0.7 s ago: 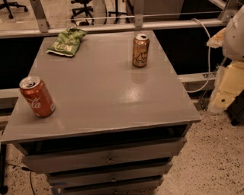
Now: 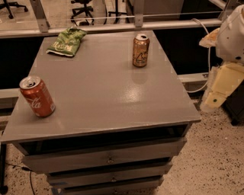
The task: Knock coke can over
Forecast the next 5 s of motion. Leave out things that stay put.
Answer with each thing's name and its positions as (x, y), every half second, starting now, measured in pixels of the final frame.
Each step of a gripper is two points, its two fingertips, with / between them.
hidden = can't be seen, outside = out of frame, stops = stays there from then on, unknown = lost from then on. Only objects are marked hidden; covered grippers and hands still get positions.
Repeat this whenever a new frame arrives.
red coke can: (37, 97) (37, 97) (37, 97) (37, 97) (37, 97) (37, 97) (37, 97) (37, 95) (37, 92) (41, 86) (51, 73)
robot gripper: (205, 109)/(200, 43) (166, 111)/(162, 47) (127, 113)/(124, 51) (100, 115)/(98, 54) (87, 118)/(89, 58) (68, 120)/(74, 63) (51, 118)/(59, 64) (39, 114)/(48, 66) (32, 105)/(42, 72) (31, 96)/(41, 72) (43, 84)/(50, 60)

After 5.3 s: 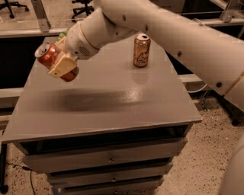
red coke can: (57, 62) (70, 67) (74, 80) (67, 86) (65, 90) (65, 92) (66, 91) (66, 90) (65, 87) (64, 83) (62, 80)
robot gripper: (51, 74)/(55, 51) (67, 78)/(67, 58) (74, 91)/(72, 70) (69, 99)/(67, 77) (69, 105)/(59, 75) (71, 113)/(56, 73) (74, 120)/(60, 72) (78, 127)/(64, 71) (72, 142)/(66, 77) (71, 141)/(63, 74) (70, 140)/(60, 71)

